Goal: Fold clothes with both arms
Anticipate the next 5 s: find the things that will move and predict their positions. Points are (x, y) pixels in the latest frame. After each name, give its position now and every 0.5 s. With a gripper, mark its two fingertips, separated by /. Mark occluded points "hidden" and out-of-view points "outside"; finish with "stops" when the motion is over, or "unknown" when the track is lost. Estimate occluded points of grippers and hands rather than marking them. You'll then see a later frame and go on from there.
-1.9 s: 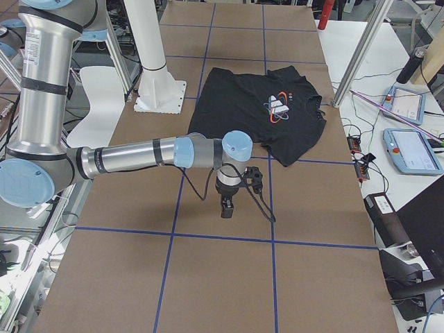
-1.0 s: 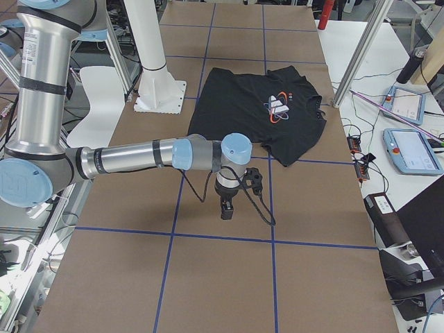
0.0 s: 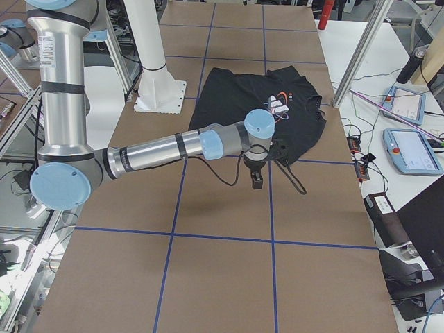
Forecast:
robot's left gripper: outside/(247, 4) outside/(247, 4) outside/(250, 3) outside/(250, 3) outside/(250, 2) outside/(250, 2) outside/(250, 2) outside/(250, 2) outside/(250, 2) outside/(251, 2) (263, 5)/(259, 9)
robot's right gripper: (249, 165)/(254, 186) (275, 146)/(277, 164) (290, 142)/(292, 159) (292, 150)/(293, 165) (287, 155)/(288, 168) (285, 159)/(286, 169) (286, 162)/(286, 162) (286, 144)/(286, 144) (282, 112)/(282, 112) (282, 109)/(282, 109) (280, 104)/(280, 110)

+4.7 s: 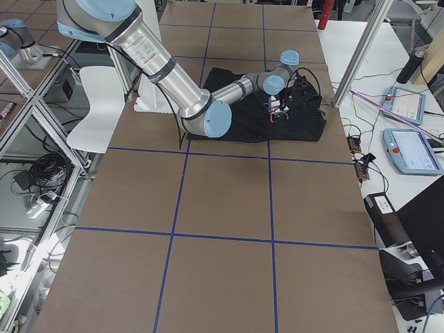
robot's left gripper: outside/(253, 2) (269, 13)/(265, 17) (283, 38)/(280, 43) (290, 57)/(287, 62) (293, 62)/(290, 66) (294, 65)/(293, 68) (294, 66)/(294, 66) (295, 63)/(295, 63) (291, 74)/(291, 74) (298, 79)/(298, 79) (299, 81)/(299, 81)
robot's right gripper: (281, 109)/(281, 110) (279, 100)/(279, 110) (266, 102)/(265, 116) (259, 104)/(259, 119) (259, 107)/(259, 122) (260, 108)/(259, 123) stops

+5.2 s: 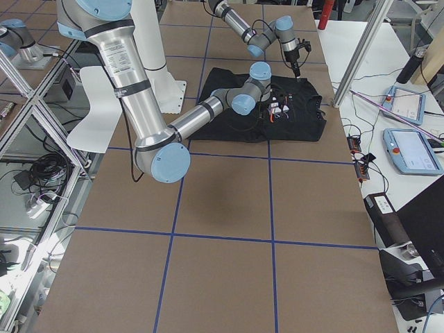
robot's left gripper: (299, 79)/(300, 81) (289, 71)/(290, 74) (279, 64)/(280, 66) (274, 63)/(274, 64) (274, 62)/(275, 63) (275, 62)/(275, 63) (275, 61)/(276, 63) (275, 61)/(276, 62) (275, 61)/(276, 62) (274, 60)/(275, 62) (259, 51)/(261, 51)
robot's right gripper: (262, 111)/(261, 126) (246, 114)/(239, 128) (217, 122)/(206, 134) (201, 126)/(191, 137) (193, 128)/(184, 139) (192, 131)/(182, 140) (189, 132)/(181, 140) (187, 136)/(184, 140) (187, 135)/(187, 135) (188, 132)/(188, 132) (185, 133)/(185, 133)

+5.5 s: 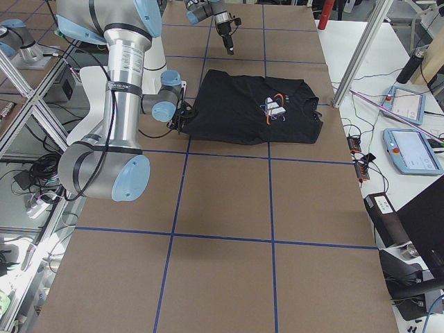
black printed t-shirt: (253, 110) (253, 110) (253, 110) (253, 110) (253, 109) (253, 109) (250, 108) (248, 107) (255, 106) (261, 106) (267, 107)
robot's left gripper: (231, 54)/(233, 54) (214, 62)/(216, 64) (210, 66)/(212, 69) (209, 69)/(211, 72) (210, 70)/(211, 71) (210, 69)/(210, 69) (199, 64)/(199, 64) (201, 57)/(201, 57) (220, 50)/(220, 50) (242, 51)/(242, 51) (260, 54)/(260, 54)
robot's right gripper: (180, 131)/(180, 131) (179, 131)/(179, 131) (179, 130)/(179, 130) (179, 130)/(179, 130) (179, 130)/(179, 130) (179, 129)/(179, 129) (177, 127)/(177, 127) (184, 123)/(184, 123) (201, 116)/(201, 116) (227, 111)/(227, 111) (260, 117)/(260, 117)

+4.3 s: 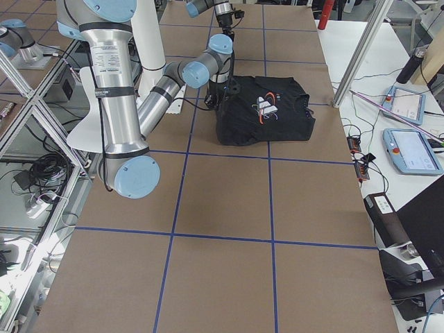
black printed t-shirt: (259, 106) (264, 107) (270, 107) (276, 108) (277, 107) (278, 107) (279, 106) (279, 106) (279, 106) (278, 106) (263, 110)
robot's left gripper: (232, 50)/(232, 50) (253, 51)/(253, 51) (269, 56)/(269, 57) (280, 59)/(281, 59) (289, 62)/(289, 62) (291, 56)/(296, 58) (292, 55)/(297, 56) stops
robot's right gripper: (215, 110)/(215, 110) (246, 114)/(246, 114) (275, 120)/(275, 120) (294, 129)/(294, 129) (297, 133)/(297, 133) (302, 124)/(297, 129) (274, 124)/(266, 131) (256, 127)/(248, 134) (253, 129)/(247, 135) (248, 133)/(248, 133) (232, 129)/(232, 129)

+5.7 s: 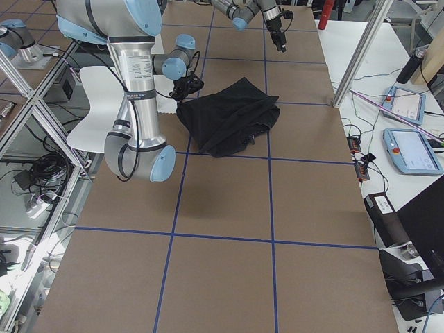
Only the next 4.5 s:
black printed t-shirt: (230, 118) (230, 118) (229, 118) (229, 118) (229, 118) (232, 116) (244, 109) (252, 105) (256, 104) (259, 104)
robot's left gripper: (281, 51)/(285, 52) (259, 62)/(262, 65) (244, 72)/(247, 76) (241, 77)/(243, 80) (243, 78)/(245, 81) (245, 79)/(245, 80) (262, 71)/(262, 72) (296, 75)/(296, 75) (306, 77)/(306, 77) (294, 65)/(296, 70)
robot's right gripper: (180, 105)/(179, 106) (191, 89)/(180, 95) (209, 86)/(196, 96) (219, 88)/(206, 98) (220, 89)/(207, 99) (220, 90)/(207, 99) (220, 90)/(207, 100) (221, 89)/(208, 99) (223, 89)/(210, 99) (228, 86)/(217, 95)

